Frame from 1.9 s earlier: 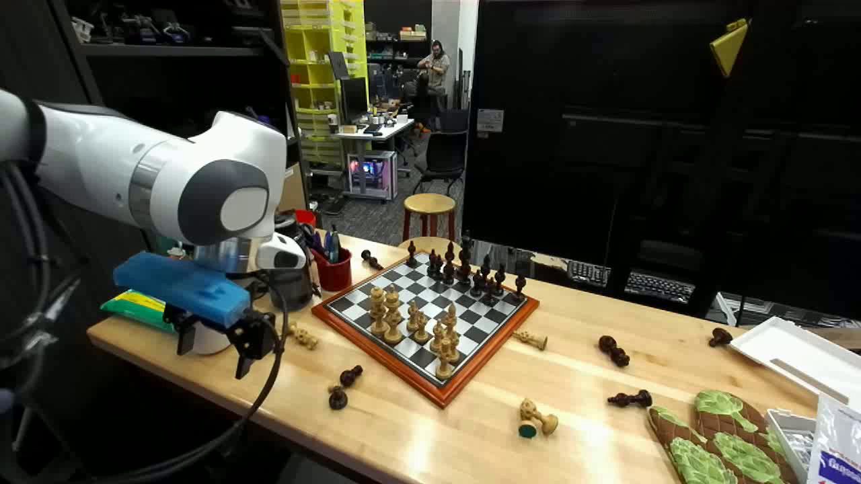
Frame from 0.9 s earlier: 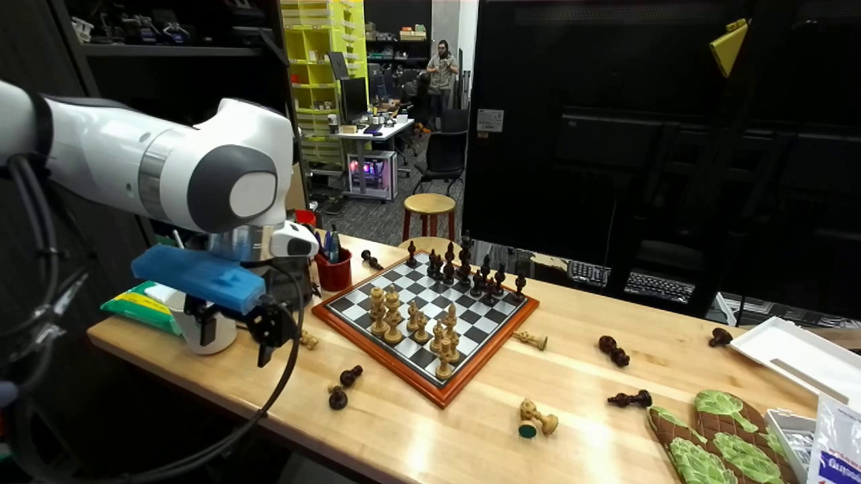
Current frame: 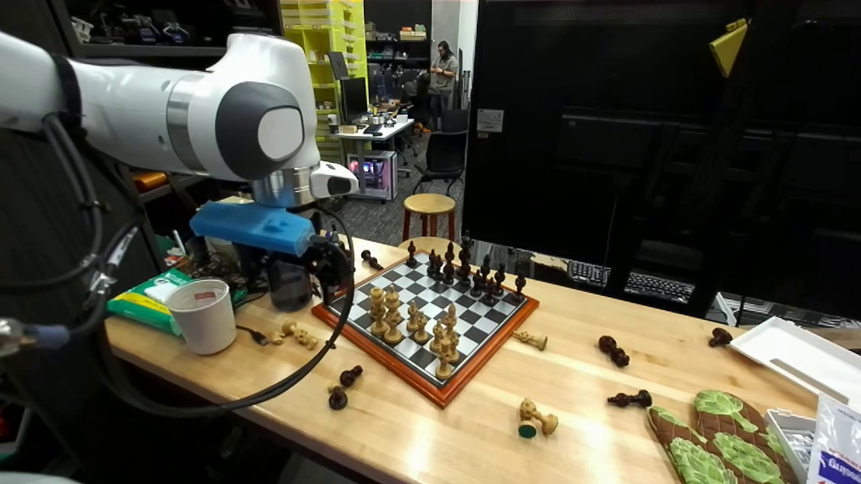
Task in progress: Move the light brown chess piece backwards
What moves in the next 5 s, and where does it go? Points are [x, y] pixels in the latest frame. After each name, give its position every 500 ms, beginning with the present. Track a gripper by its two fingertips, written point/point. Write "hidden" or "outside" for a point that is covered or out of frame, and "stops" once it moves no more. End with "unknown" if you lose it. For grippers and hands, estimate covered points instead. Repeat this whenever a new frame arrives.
gripper: [330, 303]/[281, 292] [360, 297]/[313, 282] [415, 280]/[370, 264] [420, 284]/[377, 267] [445, 292]/[404, 274] [460, 299]/[421, 280] [467, 304]/[428, 286] [472, 312]/[434, 293] [470, 317]/[439, 302] [458, 319]/[449, 314] [458, 308]/[450, 304]

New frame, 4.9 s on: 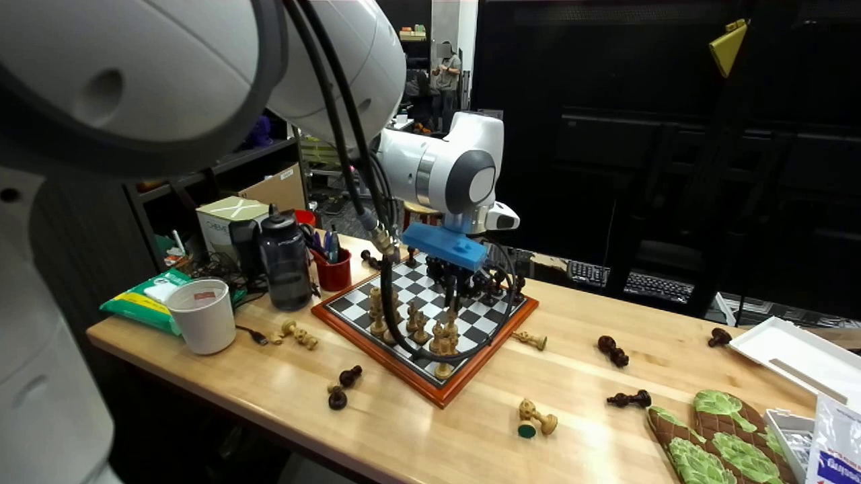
light brown chess piece: [451, 321] [441, 292] [424, 291] [408, 300] [402, 315] [401, 322] [402, 327] [404, 331] stops
gripper: [457, 311]/[450, 307] [449, 286]/[441, 284] [429, 280]/[421, 277] [414, 294]/[406, 291] [408, 310]/[399, 307] [407, 316]/[399, 313] [410, 321]/[401, 318] [411, 325]/[403, 322] [414, 328]/[402, 324] [425, 327]/[391, 316] [430, 320]/[388, 307]

